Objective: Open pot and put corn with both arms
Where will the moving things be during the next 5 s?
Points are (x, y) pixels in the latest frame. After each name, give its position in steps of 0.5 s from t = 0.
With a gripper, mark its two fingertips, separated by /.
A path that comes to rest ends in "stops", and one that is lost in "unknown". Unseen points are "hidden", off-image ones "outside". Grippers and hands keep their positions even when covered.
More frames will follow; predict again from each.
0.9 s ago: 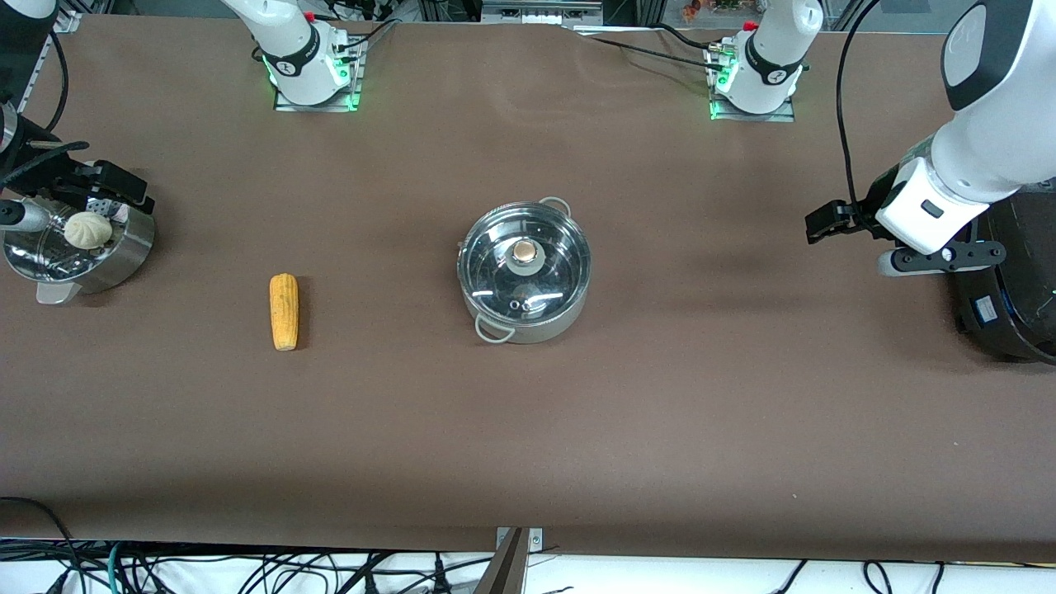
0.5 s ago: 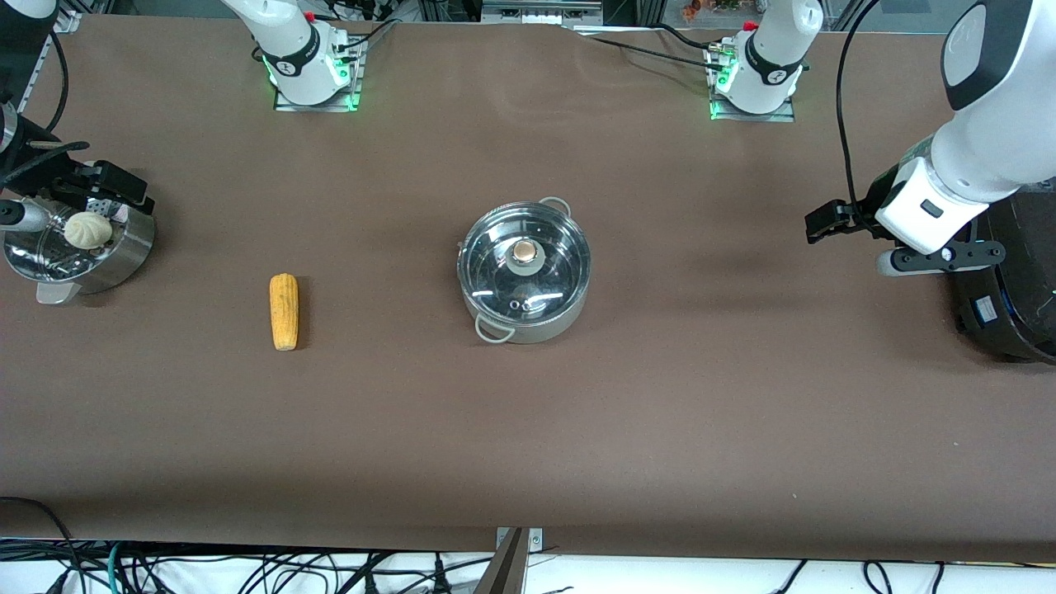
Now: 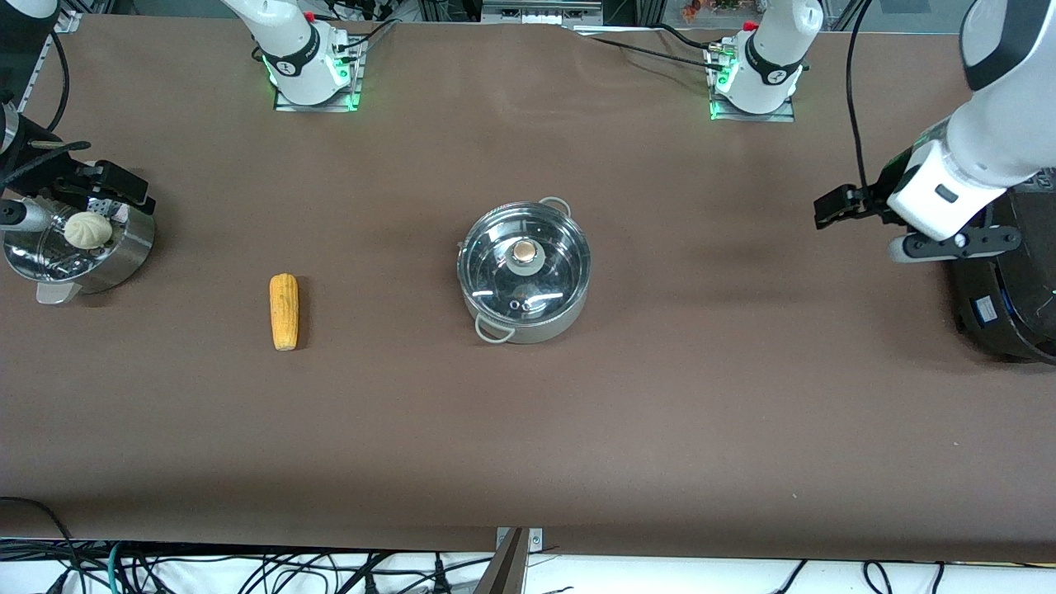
yellow corn cob: (284, 312) (284, 312) (284, 312) (284, 312) (284, 312) (284, 312) (284, 312) (282, 312) (252, 314) (344, 289) (490, 258)
glass pot lid with knob: (525, 261) (525, 261) (525, 261) (525, 261) (525, 261) (525, 261) (525, 261) (525, 261) (530, 266) (654, 274) (760, 277)
robot's left gripper: (819, 221)/(881, 217) (828, 213)/(890, 208) (827, 214)/(889, 208) (780, 222)/(840, 215) (574, 226)/(627, 214) (507, 251)/(555, 236) (496, 256)/(541, 241) (507, 254)/(532, 246) (515, 252)/(540, 244) (638, 260)/(667, 257) (762, 265)/(789, 267)
robot's right gripper: (88, 205)/(149, 208) (93, 209)/(153, 212) (97, 210)/(157, 212) (105, 214)/(164, 216) (192, 281)/(245, 277) (248, 306)/(293, 301) (261, 307)/(302, 302) (270, 308)/(291, 306) (244, 307)/(261, 305) (341, 280)/(357, 279) (492, 248)/(507, 248)

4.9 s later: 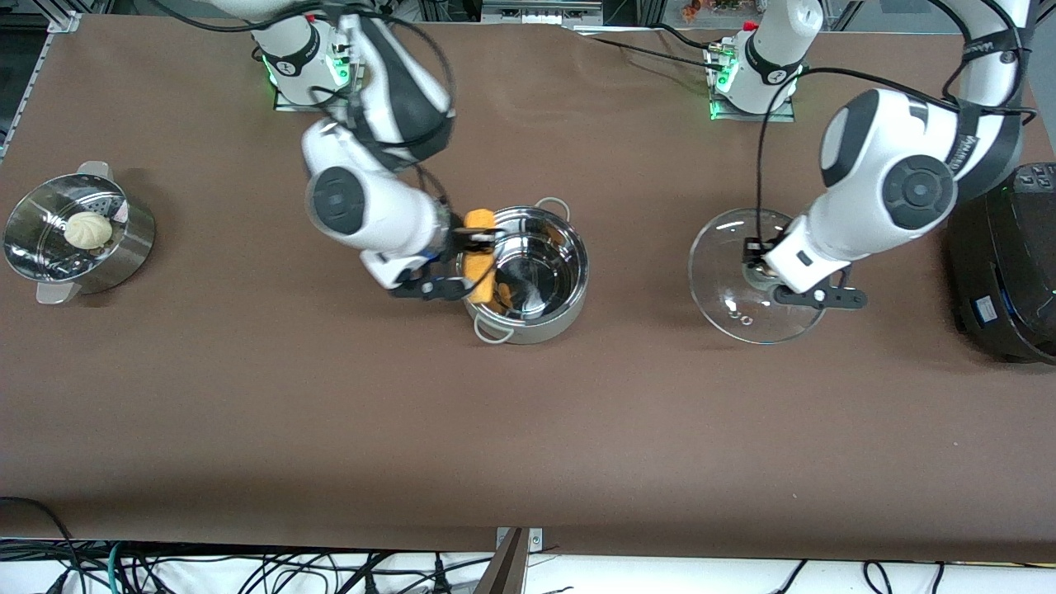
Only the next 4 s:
yellow corn cob: (478, 256) (546, 268) stops
robot's left gripper: (750, 262)/(778, 264) (755, 271)/(778, 273) (745, 270)/(769, 272) (755, 265)/(802, 269) (848, 215)/(913, 220) (889, 201)/(959, 201) (891, 190)/(962, 188) stops
robot's right gripper: (473, 250)/(488, 249) (537, 262)/(551, 263) (523, 272)/(561, 273) (442, 277)/(493, 276) (253, 283)/(312, 285) (115, 246)/(179, 243) (98, 218)/(164, 216) stops

